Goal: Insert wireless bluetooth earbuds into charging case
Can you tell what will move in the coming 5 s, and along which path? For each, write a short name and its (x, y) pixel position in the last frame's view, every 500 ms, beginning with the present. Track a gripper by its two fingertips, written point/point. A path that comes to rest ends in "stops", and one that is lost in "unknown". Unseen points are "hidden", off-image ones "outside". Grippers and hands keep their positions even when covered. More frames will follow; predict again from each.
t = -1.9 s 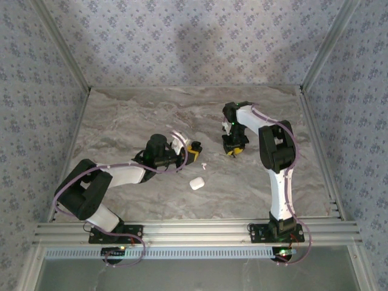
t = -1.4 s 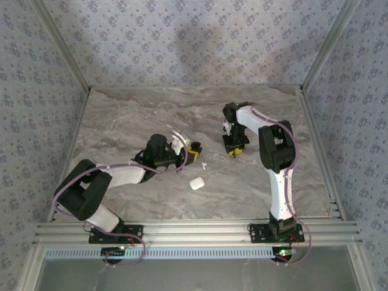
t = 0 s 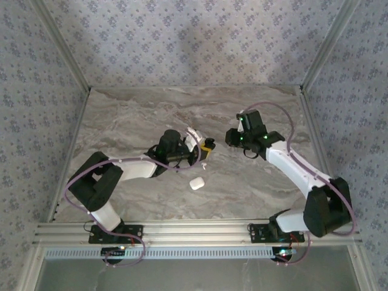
robot's left gripper: (209, 147)/(210, 149) (213, 144)/(214, 146) (213, 142)/(215, 144) (214, 141)/(216, 143) (213, 140)/(215, 142) (213, 139)/(215, 142) (213, 140)/(215, 143) (213, 140)/(215, 143) (212, 139)/(214, 142) stops
robot's right gripper: (227, 138)/(231, 138) (225, 133)/(228, 134) (222, 132)/(225, 133) (218, 133)/(221, 134) (216, 134)/(220, 135) (216, 134)/(219, 135) (216, 134)/(219, 135) (216, 134)/(218, 136) (215, 135)/(218, 137) (215, 135)/(221, 138) (221, 130)/(228, 133)

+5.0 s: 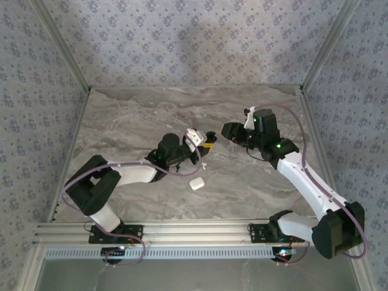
black charging case: (211, 138) (192, 133) (164, 129) (154, 131) (147, 132) (146, 132) (148, 134) (153, 137) (161, 142) (173, 147) (184, 153)
black earbud: (178, 168) (178, 168) (178, 168) (178, 168) (178, 168) (178, 168) (180, 168) (184, 168) (187, 168) hidden hidden
robot's left gripper: (209, 140)/(211, 143) (190, 135)/(192, 137) (164, 133)/(166, 133) (149, 135)/(152, 135) (147, 135)/(150, 135) (147, 136)/(149, 136) (146, 136)/(149, 136) (148, 138)/(150, 138) (164, 147)/(167, 147) (175, 151)/(178, 153) (184, 156)/(185, 158)
robot's right gripper: (221, 130)/(228, 134) (217, 137)/(225, 140) (196, 150)/(204, 151) (178, 161)/(185, 161) (176, 167)/(182, 167) (176, 168)/(181, 168) (177, 168)/(181, 168) (181, 168)/(185, 169) (191, 165)/(195, 165) (201, 159)/(204, 159) (202, 152)/(205, 151)

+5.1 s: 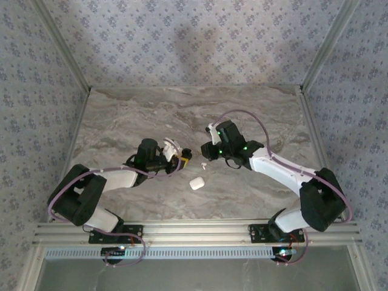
black charging case: (187, 154) (191, 154) stops
robot's left gripper: (185, 157)/(187, 159) (190, 156)/(191, 159) (193, 155)/(194, 158) (194, 155)/(195, 157) (195, 154)/(196, 157) (196, 154)/(197, 157) (195, 154)/(196, 157) (195, 154)/(196, 157) (196, 155)/(197, 158) (194, 154)/(196, 157) (193, 156)/(194, 158)
robot's right gripper: (202, 150)/(205, 149) (196, 150)/(198, 148) (195, 149)/(198, 147) (194, 149)/(196, 147) (194, 149)/(196, 147) (194, 149)/(197, 147) (195, 149)/(198, 147) (196, 150)/(198, 147) (196, 150)/(198, 147) (202, 152)/(204, 149) (215, 155)/(218, 153)

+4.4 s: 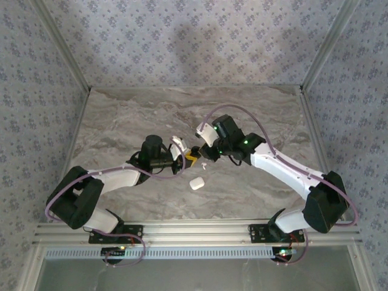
robot's right gripper: (200, 151)/(203, 148) (212, 154)/(215, 152) (223, 166)/(226, 165) (228, 177)/(230, 176) (225, 177)/(229, 176) (226, 170)/(231, 169) (224, 178)/(230, 181) (224, 181)/(230, 186) (223, 175)/(228, 180) (223, 169)/(228, 174) (223, 176)/(230, 179)

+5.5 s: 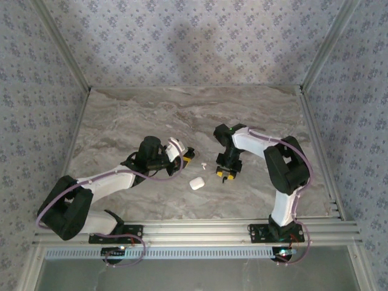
black charging case: (190, 153) (190, 153) (190, 153) (191, 153) (200, 153) (205, 149) (207, 144) (209, 140) (209, 138) stops
black earbud: (224, 179) (224, 179) (224, 180) (226, 178) (226, 170) hidden hidden hidden hidden hidden hidden
robot's left gripper: (188, 156)/(189, 158) (187, 156)/(189, 158) (187, 156)/(189, 158) (188, 154)/(190, 156) (199, 156)/(200, 158) (205, 150)/(207, 153) (209, 146)/(211, 148) (210, 142)/(212, 145) stops
robot's right gripper: (221, 177)/(227, 179) (221, 178)/(226, 180) (221, 179)/(226, 180) (225, 179)/(230, 181) (224, 162)/(227, 164) (223, 142)/(226, 143) (218, 136)/(221, 137) (214, 135)/(217, 136) stops

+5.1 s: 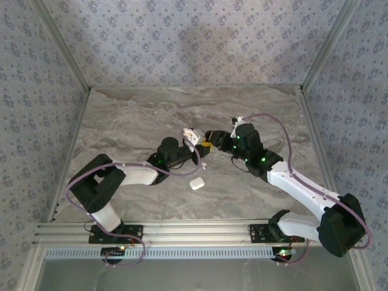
robot's right gripper: (211, 136)/(216, 138) (216, 133)/(223, 136) (213, 134)/(218, 136) (212, 135)/(217, 137) (212, 135)/(216, 137) (212, 135)/(215, 137) (210, 138)/(213, 139) (220, 136)/(225, 136) (221, 142)/(227, 134) (221, 151)/(225, 140) (218, 152)/(220, 143)

